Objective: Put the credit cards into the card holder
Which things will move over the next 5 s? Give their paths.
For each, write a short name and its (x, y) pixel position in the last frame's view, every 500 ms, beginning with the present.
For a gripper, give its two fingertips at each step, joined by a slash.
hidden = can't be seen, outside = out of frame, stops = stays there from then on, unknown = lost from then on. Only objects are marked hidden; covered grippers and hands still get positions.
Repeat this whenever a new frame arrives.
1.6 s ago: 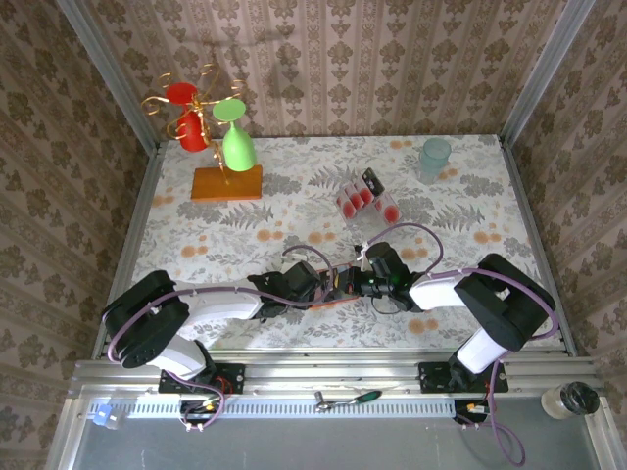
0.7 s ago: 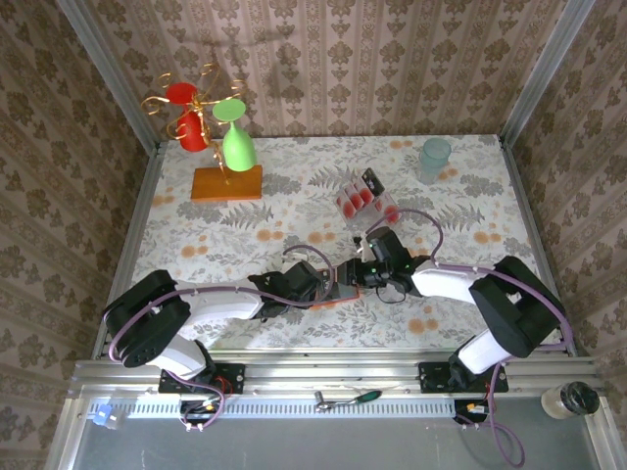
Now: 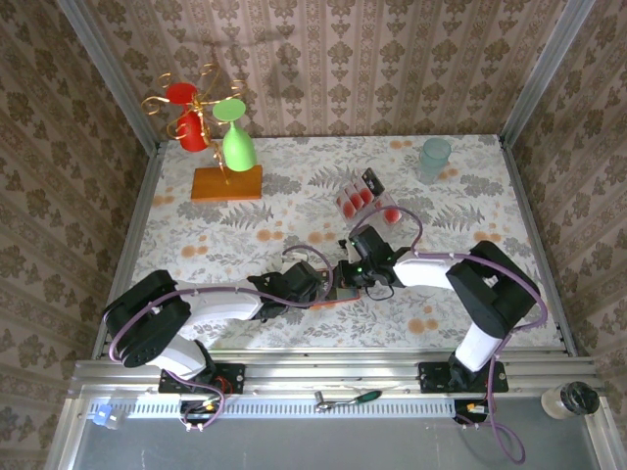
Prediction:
black credit card: (321, 284) (320, 284) (318, 285) (312, 285) stops
robot's left gripper: (285, 283)/(308, 287) (278, 274)/(301, 278) (266, 285)/(289, 288) (269, 284)/(292, 287) (270, 282)/(293, 286) (267, 285)/(289, 288) (269, 284)/(292, 288) (268, 284)/(291, 287) (260, 283)/(283, 285) (263, 282)/(286, 284) (265, 278)/(288, 280)
robot's right gripper: (332, 281)/(334, 281) (326, 281)/(328, 282) (326, 281)/(328, 281) (319, 281)/(320, 281) (316, 279)/(318, 279) (322, 279)/(323, 279) (320, 287)/(322, 287) (319, 287)/(320, 287) (317, 274)/(318, 274) stops

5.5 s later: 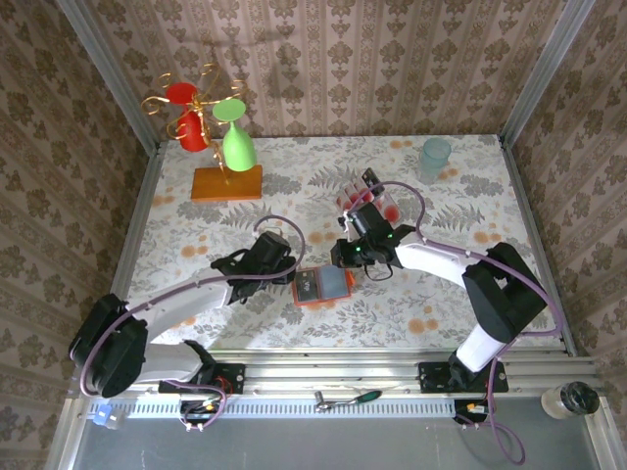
robot's left gripper: (264, 262)/(288, 264) (291, 275)/(314, 279) (296, 273)/(319, 278) (295, 274)/(318, 279) (294, 275)/(317, 280) (295, 274)/(318, 281) (291, 280)/(311, 286) stops
robot's right gripper: (332, 259)/(335, 259) (336, 268)/(337, 268) (328, 276)/(329, 276) (328, 270)/(329, 270) (332, 277)/(333, 277) (326, 278)/(327, 278) (325, 278)/(326, 278) (324, 277)/(334, 277) (323, 279)/(332, 279) (321, 277)/(327, 278) (319, 278)/(325, 278)

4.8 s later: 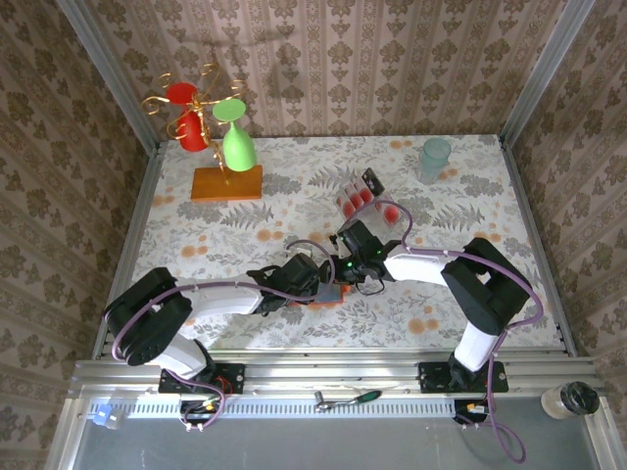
orange card holder: (315, 287) (315, 287) (315, 288) (315, 287) (315, 287) (315, 286) (327, 281) stops
robot's left gripper: (290, 279)/(311, 284) (281, 274)/(304, 279) (254, 271)/(278, 271) (246, 273)/(271, 272) (249, 276)/(275, 276) (258, 270)/(284, 271) (267, 272)/(295, 275) (271, 270)/(299, 274) (277, 268)/(308, 274) stops
robot's right gripper: (321, 278)/(327, 278) (314, 275)/(326, 277) (293, 272)/(309, 273) (284, 280)/(300, 282) (295, 263)/(311, 265) (338, 274)/(356, 272) (364, 274)/(364, 274) (364, 253)/(375, 252) (352, 209)/(364, 208) (345, 201)/(354, 199) (344, 200)/(352, 197)

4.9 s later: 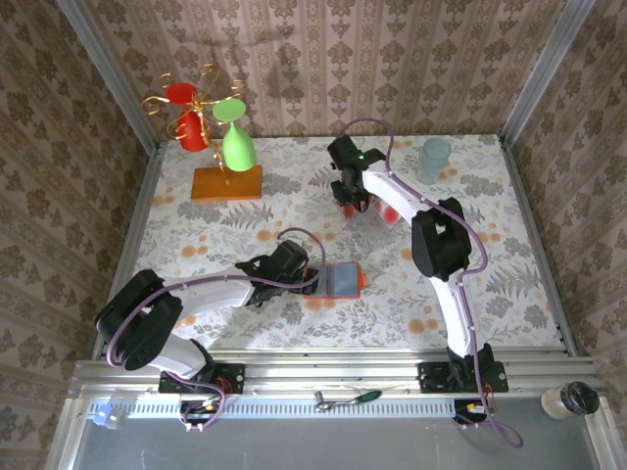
red and white credit card: (346, 207) (346, 207) (346, 207) (346, 207) (346, 207) (346, 208) (343, 208) (344, 246) (342, 262) (338, 267) (334, 270)
robot's right gripper: (345, 199)/(353, 196) (346, 201)/(350, 200) (345, 202)/(351, 200) (346, 200)/(352, 198) (345, 202)/(352, 199) (344, 201)/(345, 201) (336, 186)/(337, 185) (354, 253)/(354, 253) (351, 262)/(351, 262) (344, 265)/(345, 265) (341, 267)/(341, 267)

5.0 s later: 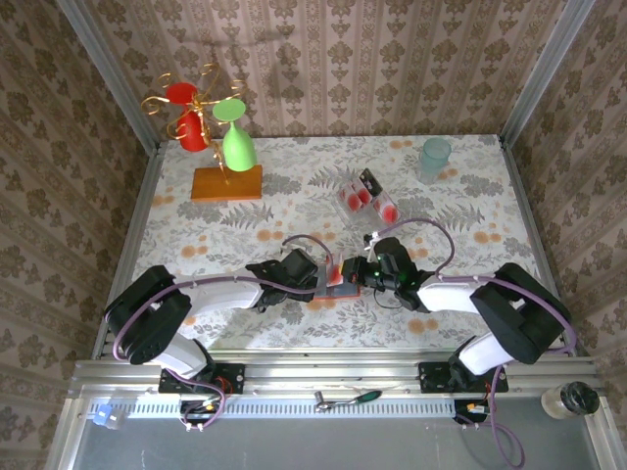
robot's right gripper: (340, 267)/(341, 267) (342, 271)/(343, 271) (345, 273)/(346, 273) (345, 272)/(346, 273) (348, 273)/(348, 273) (346, 261)/(346, 261) (344, 263)/(345, 264) (342, 268)/(343, 268) (341, 276)/(342, 276) (344, 279)/(345, 279) (344, 280)/(345, 280)

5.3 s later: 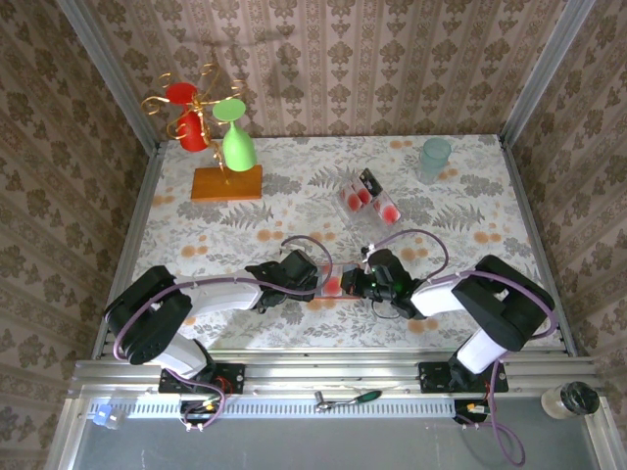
red and white credit card: (332, 282) (326, 281) (324, 281) (319, 280) (315, 284) (313, 284) (311, 285) stops
robot's left gripper: (274, 273)/(307, 282) (272, 273)/(305, 282) (269, 277)/(302, 285) (268, 277)/(301, 285) (255, 269)/(289, 273) (255, 279)/(288, 284) (256, 278)/(290, 283) (256, 278)/(290, 283) (256, 278)/(290, 283) (252, 274)/(286, 278) (250, 272)/(285, 276)
robot's right gripper: (341, 280)/(341, 280) (331, 277)/(340, 278) (334, 274)/(337, 275) (327, 276)/(328, 276) (324, 277)/(325, 277) (323, 280)/(324, 280) (313, 284)/(314, 284) (316, 279)/(316, 279) stops

